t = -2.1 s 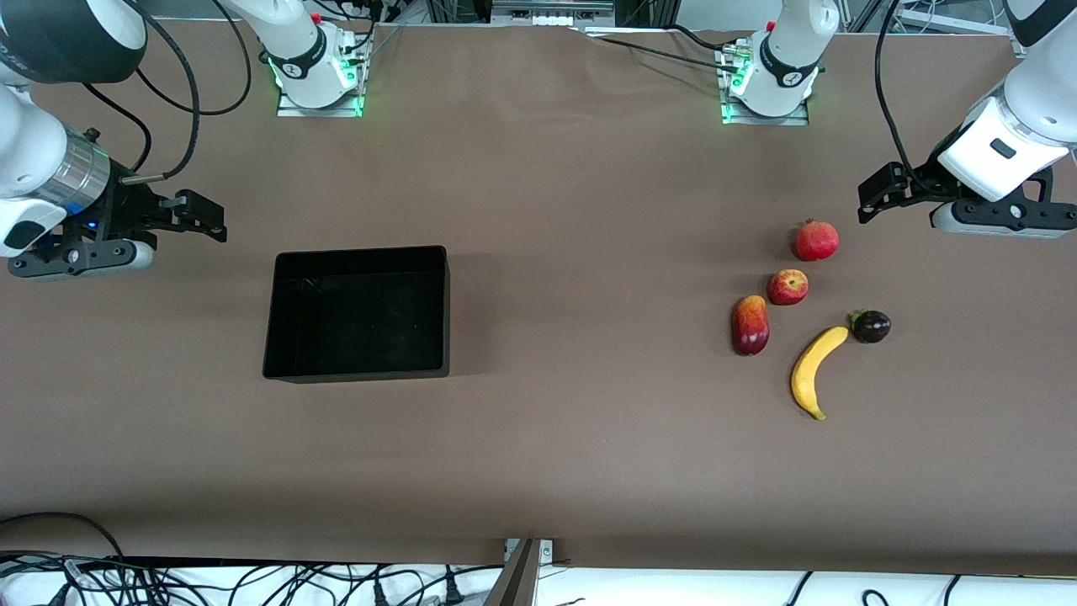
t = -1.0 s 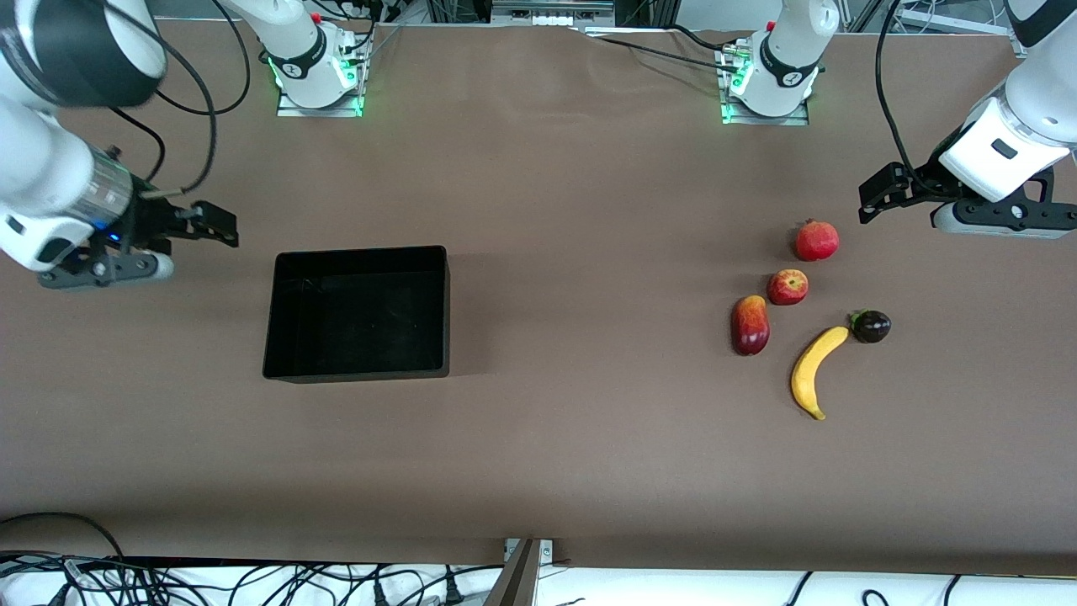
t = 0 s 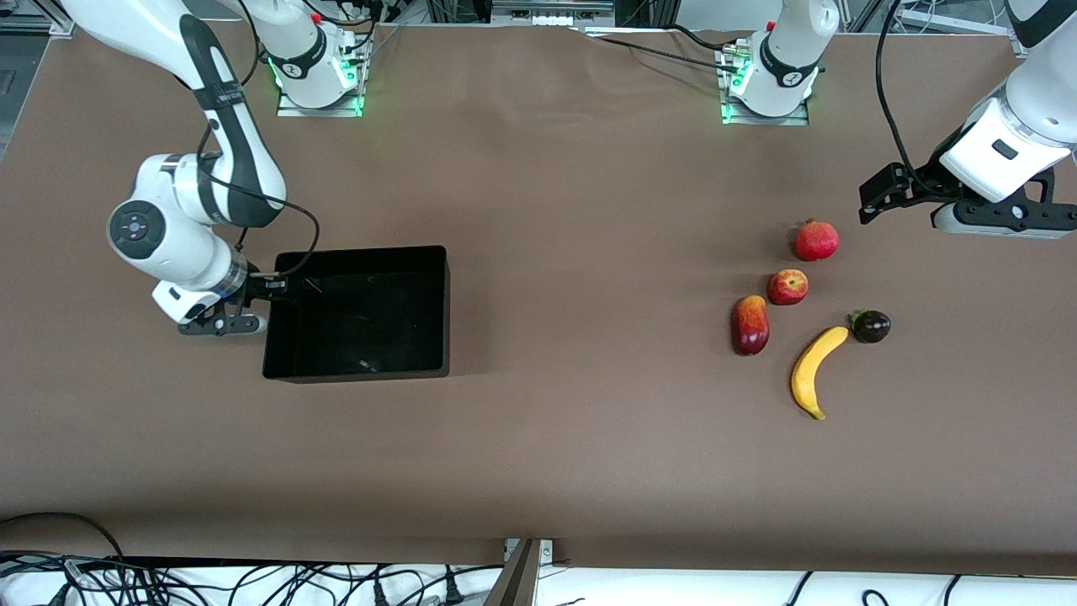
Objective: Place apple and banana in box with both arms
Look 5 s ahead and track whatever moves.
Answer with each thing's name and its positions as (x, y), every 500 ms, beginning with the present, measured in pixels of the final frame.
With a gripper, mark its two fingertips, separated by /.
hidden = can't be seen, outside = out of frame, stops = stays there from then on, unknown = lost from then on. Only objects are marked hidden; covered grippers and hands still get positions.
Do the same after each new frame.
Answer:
black box: (357, 313) (356, 314) (354, 323) (440, 323) (528, 318) (576, 315) (624, 312) (651, 310) stops
robot's left gripper: (863, 219)/(929, 223) (863, 219)/(929, 223) (864, 219)/(929, 223) (876, 225)/(941, 227) (873, 225)/(938, 227) (872, 224)/(938, 227) (875, 236)/(941, 239) (856, 225)/(918, 227) (801, 265)/(851, 269) (779, 277)/(824, 287) (769, 272)/(812, 284)
robot's right gripper: (250, 301)/(294, 300) (272, 295)/(291, 295) (280, 303)/(281, 302) (330, 309)/(331, 309) (488, 285)/(490, 285) (562, 279)/(563, 279) (566, 281)/(575, 281) (538, 289)/(579, 287) (382, 302)/(438, 304) (254, 239)/(314, 237) (163, 195)/(226, 192)

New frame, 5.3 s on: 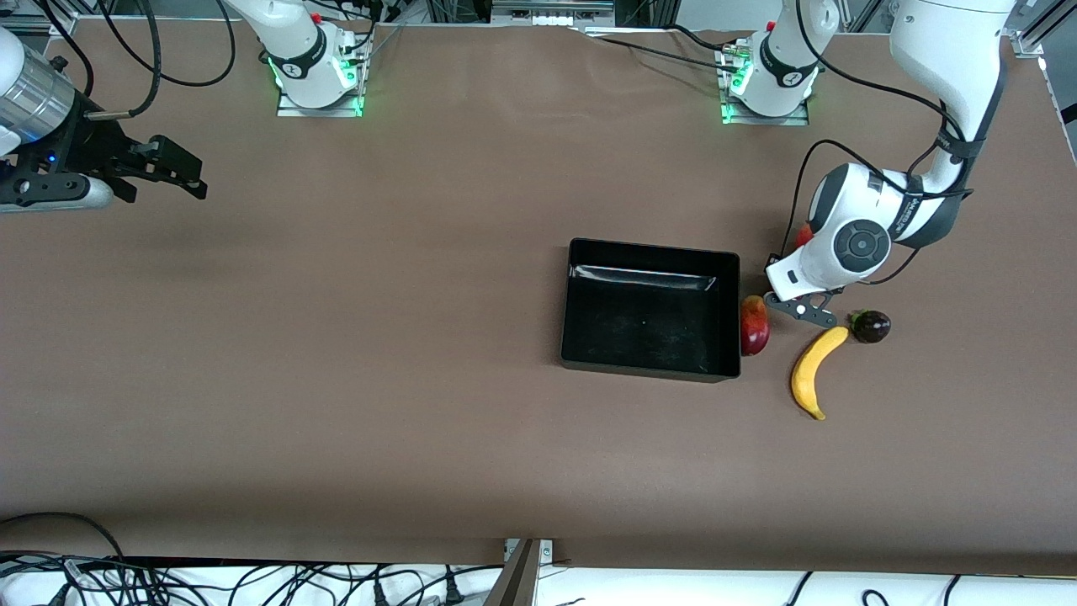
red-yellow apple: hidden hidden (740, 274) hidden hidden (680, 283) (680, 283) (680, 283) (680, 283) (680, 283) hidden
yellow banana: (814, 369) (814, 369) (814, 369) (814, 369) (814, 369) (814, 369) (814, 369) (812, 366) (808, 363) (790, 362) (691, 338)
robot's left gripper: (776, 275)/(807, 286) (779, 278)/(809, 289) (739, 259)/(772, 268) (671, 273)/(700, 281) (667, 272)/(697, 282) (695, 280)/(744, 290) (783, 306)/(830, 328) (794, 328)/(829, 357) (801, 335)/(812, 348) (795, 325)/(808, 339) (665, 280)/(681, 289)
robot's right gripper: (137, 196)/(201, 193) (127, 196)/(193, 194) (118, 208)/(184, 207) (117, 215)/(184, 214) stops

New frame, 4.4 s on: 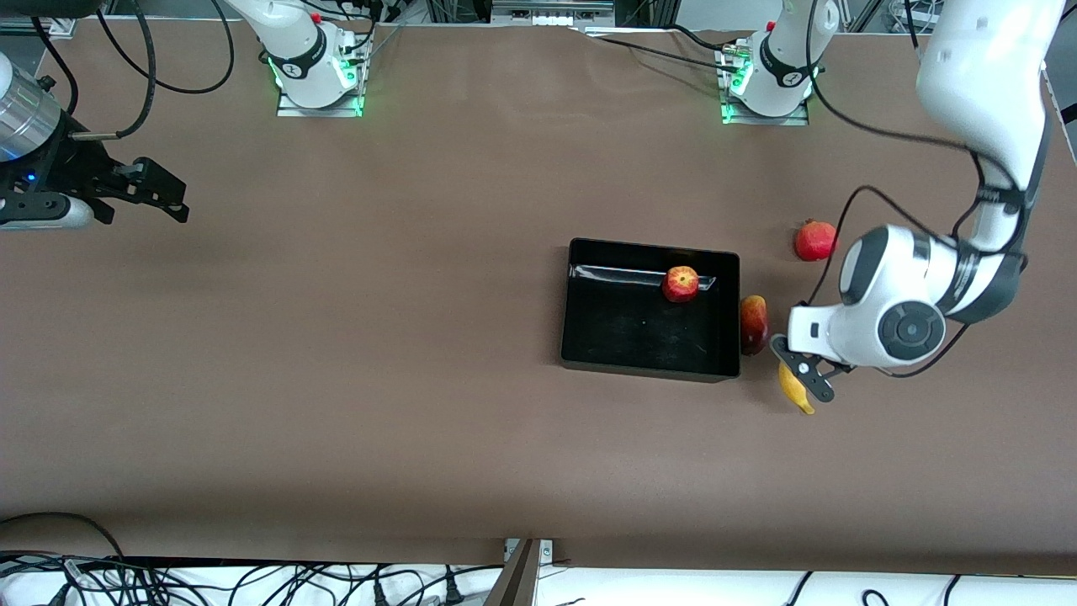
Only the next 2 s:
yellow banana: (803, 365) (704, 341) (630, 323) (614, 320) (614, 320)
robot's left gripper: (799, 330)/(812, 344) (683, 282)/(700, 291) (615, 297)/(630, 305) (615, 293)/(647, 309) (744, 270)/(801, 282)

